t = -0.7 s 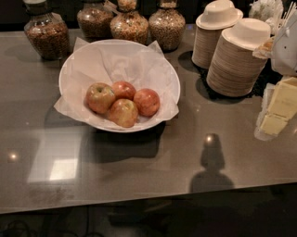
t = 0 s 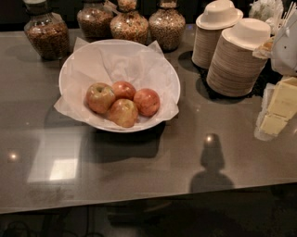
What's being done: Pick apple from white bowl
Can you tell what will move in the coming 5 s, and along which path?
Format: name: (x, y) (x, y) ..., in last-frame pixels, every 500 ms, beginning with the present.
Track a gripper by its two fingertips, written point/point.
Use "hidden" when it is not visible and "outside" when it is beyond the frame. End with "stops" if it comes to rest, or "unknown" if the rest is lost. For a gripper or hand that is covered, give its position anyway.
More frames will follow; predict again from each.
gripper with yellow padded fingers: (263, 136)/(256, 54) (246, 130)/(239, 47) (228, 125)/(222, 41) (226, 125)/(219, 40) (239, 130)/(234, 48) (211, 123)/(206, 52) (192, 119)/(187, 53) (180, 116)/(175, 53) (170, 111)/(166, 56) (163, 107)/(161, 62) (165, 112)/(162, 60)

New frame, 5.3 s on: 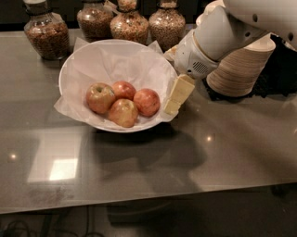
red apple: (147, 102) (147, 102) (147, 102) (147, 102) (146, 102) (146, 102) (146, 102) (147, 102) (149, 101) (156, 82) (160, 58)
red-green apple: (100, 98) (100, 98) (100, 98) (100, 98) (100, 98) (100, 98) (101, 98) (102, 98) (105, 99) (109, 99) (110, 99)
small red-yellow apple: (123, 93) (123, 93) (123, 93) (123, 93) (123, 93) (124, 93) (124, 93) (125, 93) (128, 93) (132, 92) (135, 92)
gripper with yellow padded fingers: (167, 116)/(164, 56) (157, 115)/(158, 63) (151, 114)/(154, 67) (148, 114)/(150, 71) (145, 115)/(148, 80) (144, 115)/(147, 86) (144, 116)/(148, 89) (144, 116)/(149, 89) (146, 116)/(152, 88) (155, 99)/(157, 69) (159, 77)/(159, 45)

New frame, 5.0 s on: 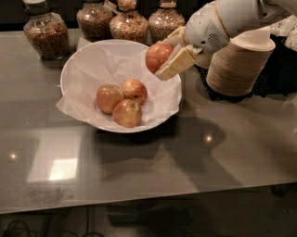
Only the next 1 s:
gripper with yellow padded fingers: (159, 77)/(159, 45) (157, 74)/(156, 40) (157, 84)/(155, 46)

